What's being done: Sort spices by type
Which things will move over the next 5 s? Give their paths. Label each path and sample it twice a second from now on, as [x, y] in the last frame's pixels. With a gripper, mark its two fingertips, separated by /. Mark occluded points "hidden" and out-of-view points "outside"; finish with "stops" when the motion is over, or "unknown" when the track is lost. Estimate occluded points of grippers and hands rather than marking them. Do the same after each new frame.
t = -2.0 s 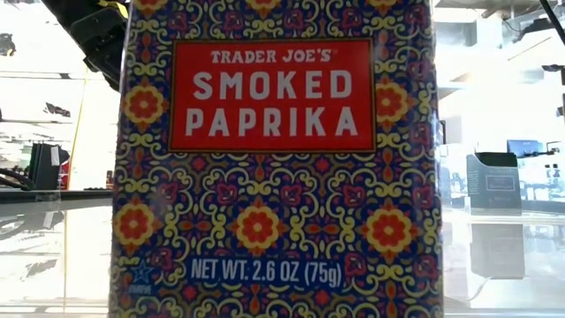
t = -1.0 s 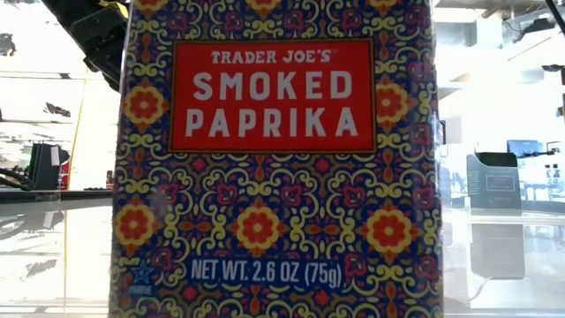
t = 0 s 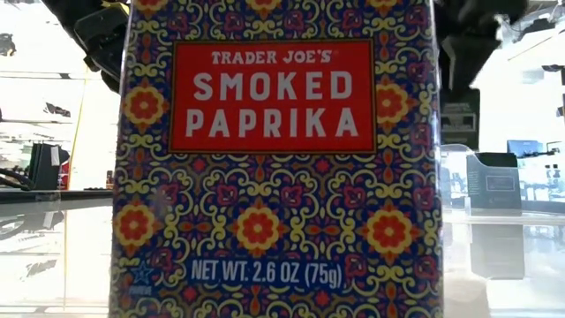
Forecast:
dark black pepper tin: [456, 121] [455, 156] [453, 173] [454, 177] [455, 179] [455, 176] [455, 173] [453, 173] [451, 175] [452, 178] [452, 180]
robot's right gripper: [453, 103]/[445, 107] [451, 142]/[440, 144] [450, 155]/[438, 156] [451, 156]/[439, 158] [451, 155]/[436, 157] [449, 156]/[436, 157] [444, 135]/[432, 138] [445, 144]/[433, 146] [446, 150]/[434, 150] [446, 156]/[433, 156] [446, 157]/[435, 158]

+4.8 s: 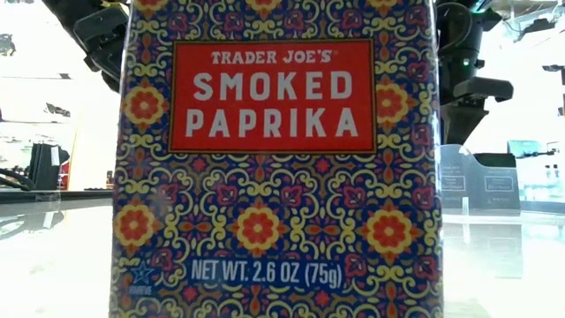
robot's left gripper: [161, 99]/[161, 86] [161, 99]/[161, 86] [161, 99]/[161, 86] [162, 99]/[161, 85] [162, 99]/[162, 86] [165, 96]/[170, 87] [171, 90]/[177, 84] stops
robot's right gripper: [446, 161]/[434, 161] [448, 157]/[435, 157] [444, 144]/[430, 146] [410, 102]/[407, 103] [410, 107]/[413, 106] [414, 113]/[420, 109] [409, 112]/[418, 108] [397, 111]/[408, 107] [414, 139]/[416, 135] [426, 157]/[426, 156] [432, 159]/[429, 160]

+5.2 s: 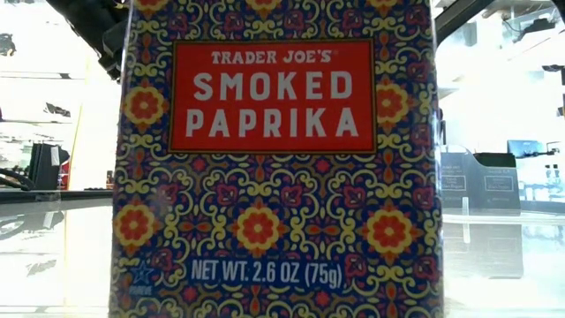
robot's right gripper: [434, 158]/[432, 159] [437, 157]/[433, 159] [436, 157]/[434, 158] [440, 159]/[439, 160] [440, 171]/[440, 170] [439, 174]/[442, 173] [439, 172]/[441, 171] [425, 90]/[430, 95] [426, 33]/[432, 47] [388, 116]/[403, 122] [360, 123]/[381, 132]

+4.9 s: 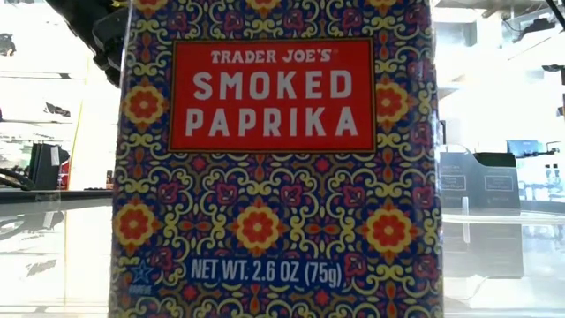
robot's left gripper: [168, 94]/[173, 82] [168, 94]/[173, 82] [168, 94]/[173, 82] [168, 94]/[173, 82] [168, 94]/[173, 82] [168, 94]/[173, 82] [168, 94]/[173, 82] [168, 95]/[174, 81] [168, 94]/[174, 81] [190, 94]/[199, 78] [246, 83]/[262, 68]
robot's right gripper: [361, 122]/[382, 131] [326, 113]/[352, 129] [366, 125]/[390, 132] [366, 125]/[390, 132] [364, 124]/[392, 133] [343, 104]/[379, 119] [350, 62]/[382, 76] [338, 44]/[375, 56] outside [456, 3]/[470, 51] [479, 49]/[482, 88]

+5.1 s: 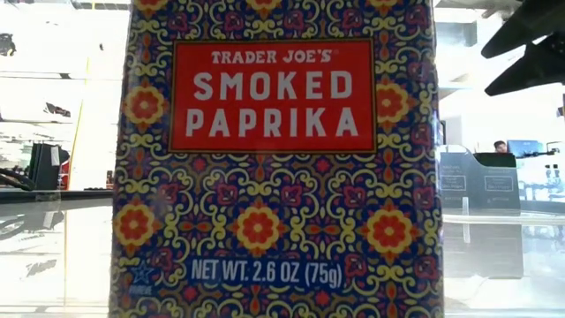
robot's left gripper: [256, 78]/[273, 62] [354, 9]/outside [416, 2]/outside [412, 10]/outside [412, 10]/outside [407, 15]/outside [404, 18]/outside [412, 70]/[416, 45] [419, 50]/[426, 20] [406, 85]/[397, 63] [400, 106]/[382, 92]
robot's right gripper: [480, 51]/[482, 89] [492, 70]/[489, 103] [513, 71]/[500, 105] [522, 65]/[505, 102] stops

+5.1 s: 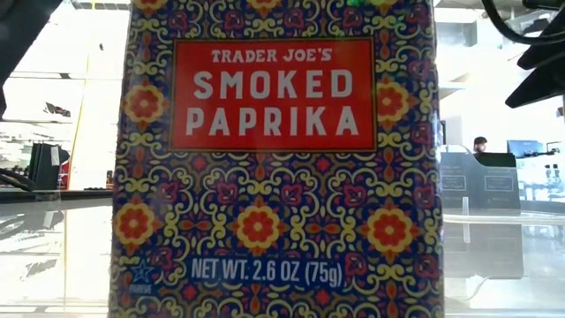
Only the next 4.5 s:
robot's left gripper: [400, 106]/[381, 93] [402, 143]/[386, 140] [398, 142]/[387, 139] [390, 134]/[380, 129] [347, 42]/[347, 27] [248, 38]/[248, 22] [247, 71]/[249, 57] [259, 103]/[259, 97] [263, 108]/[262, 102] [266, 118]/[265, 114]

